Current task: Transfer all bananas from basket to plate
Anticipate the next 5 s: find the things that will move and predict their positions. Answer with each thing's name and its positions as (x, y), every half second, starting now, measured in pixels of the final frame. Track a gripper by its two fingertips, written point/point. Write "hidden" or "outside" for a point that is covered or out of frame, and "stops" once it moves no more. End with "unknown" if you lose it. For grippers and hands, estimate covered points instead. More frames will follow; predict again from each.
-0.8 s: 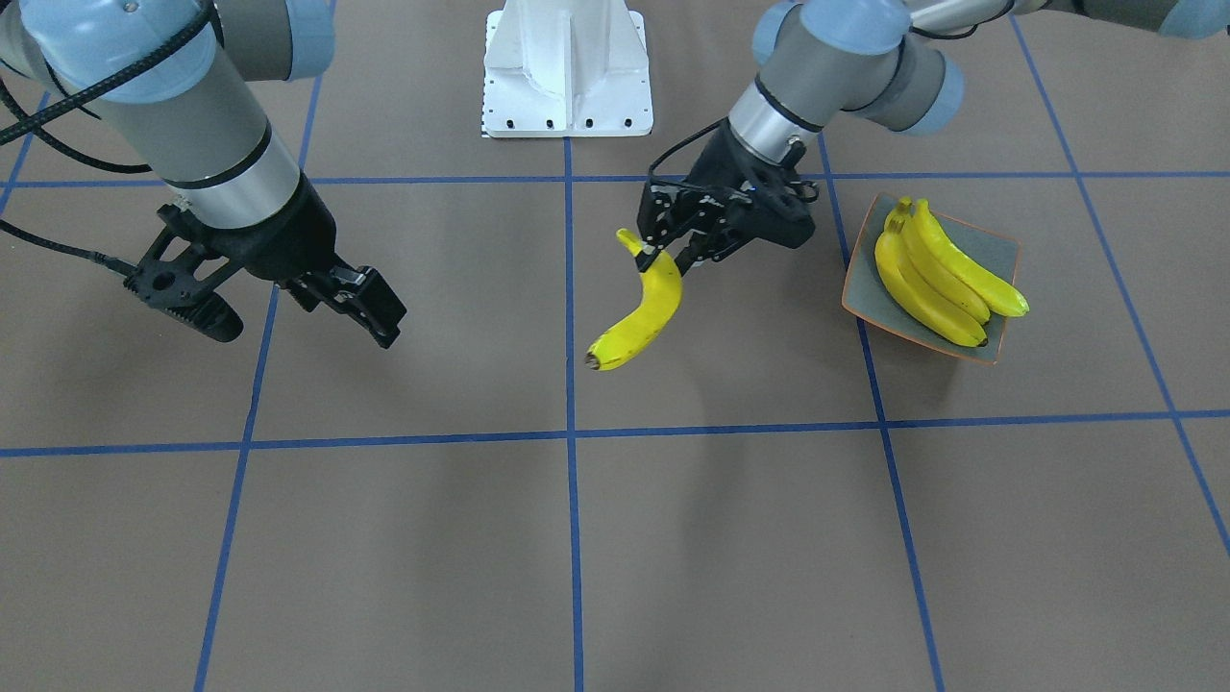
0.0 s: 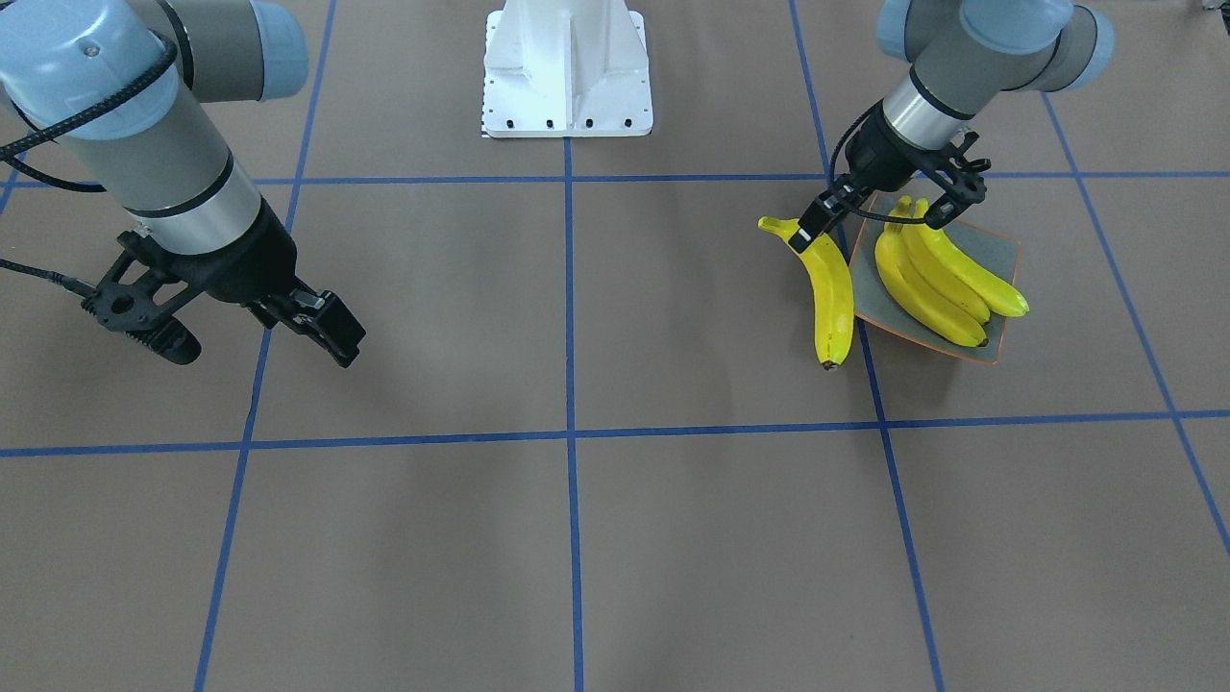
yellow banana: (828, 286) (868, 300) (906, 314) (915, 319) (921, 323) (921, 322) (915, 317) (911, 313) stops
robot's left gripper: (810, 238)/(793, 249) (847, 250)/(838, 267) (860, 264)/(857, 285) (871, 275)/(873, 296) (867, 278)/(869, 299) (869, 278)/(871, 299) (863, 273)/(864, 294) (863, 266)/(864, 287) (870, 243)/(871, 278) (875, 208)/(865, 248) (994, 223)/(963, 244)
robot's right gripper: (349, 359)/(279, 325) (346, 361)/(276, 326) (344, 361)/(274, 326) (342, 361)/(272, 326) (340, 362)/(271, 326) (326, 361)/(256, 327) (247, 355)/(170, 329) (182, 350)/(101, 328) (164, 349)/(83, 327) (103, 349)/(19, 328) outside

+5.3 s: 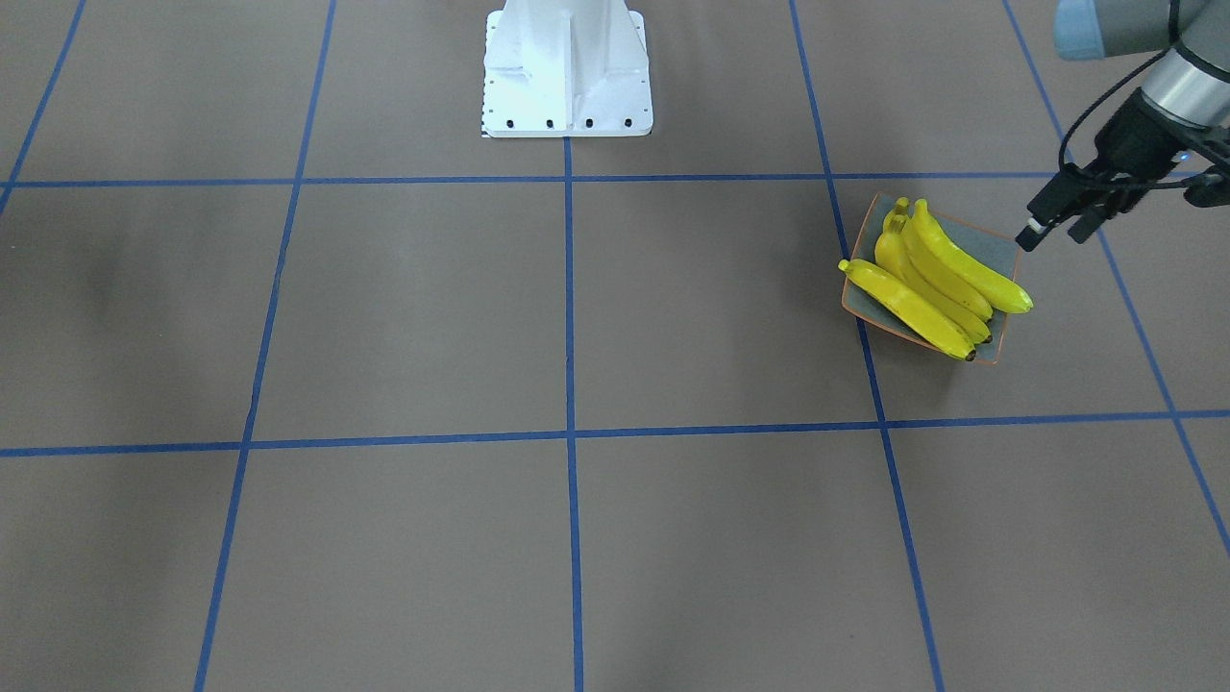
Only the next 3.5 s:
robot's left gripper: (1078, 243)/(1028, 249) (1193, 265)/(1125, 254) outside/(1163, 265) outside/(1202, 264) outside/(1197, 257) outside/(1204, 255) outside/(1198, 232) outside/(1196, 226)

